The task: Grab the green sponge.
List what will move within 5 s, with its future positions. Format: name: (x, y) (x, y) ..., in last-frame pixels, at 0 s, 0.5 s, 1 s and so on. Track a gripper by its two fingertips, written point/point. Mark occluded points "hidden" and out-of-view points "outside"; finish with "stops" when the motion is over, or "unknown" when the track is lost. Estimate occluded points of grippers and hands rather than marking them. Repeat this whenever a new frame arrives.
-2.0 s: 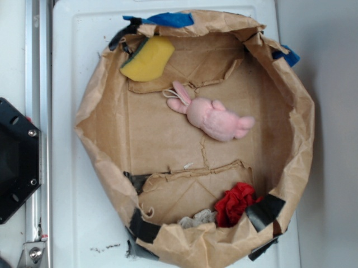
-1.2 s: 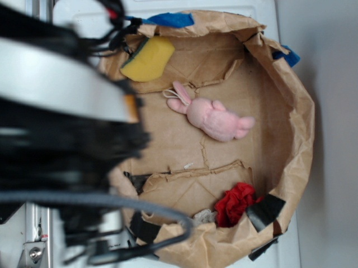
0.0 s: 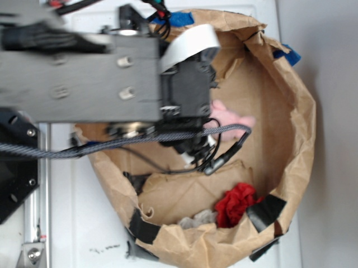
robot's right gripper: (152, 83)/(193, 130) (169, 85)/(207, 125) (155, 68)/(194, 111) (157, 66)/(194, 109) (157, 71)/(192, 112) (150, 55)/(186, 95) (143, 57)/(188, 85) (137, 52)/(184, 76) (132, 48)/(183, 61) (126, 48)/(176, 58) (134, 55)/(181, 67)

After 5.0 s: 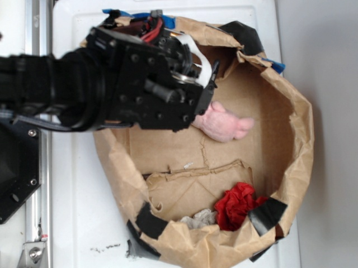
pink plush bunny: (213, 116) (213, 116) (213, 116) (203, 132) (201, 135) stops
robot's right gripper: (134, 55)/(181, 67) (150, 61)/(176, 69) (160, 64)/(173, 68) (173, 67)/(186, 74) (174, 72)/(187, 83) (163, 57)/(195, 75) (154, 57)/(203, 73) (152, 54)/(200, 65) (151, 41)/(200, 51) (153, 37)/(202, 48) (141, 36)/(190, 45)

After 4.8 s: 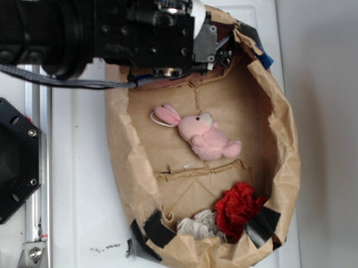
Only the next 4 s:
robot's right gripper: (145, 37)/(194, 46) (136, 36)/(185, 45) (140, 35)/(188, 43) (140, 35)/(189, 43) (150, 33)/(194, 39) (156, 36)/(186, 40) (157, 42)/(188, 54) (155, 77)/(185, 108) (153, 86)/(173, 127)

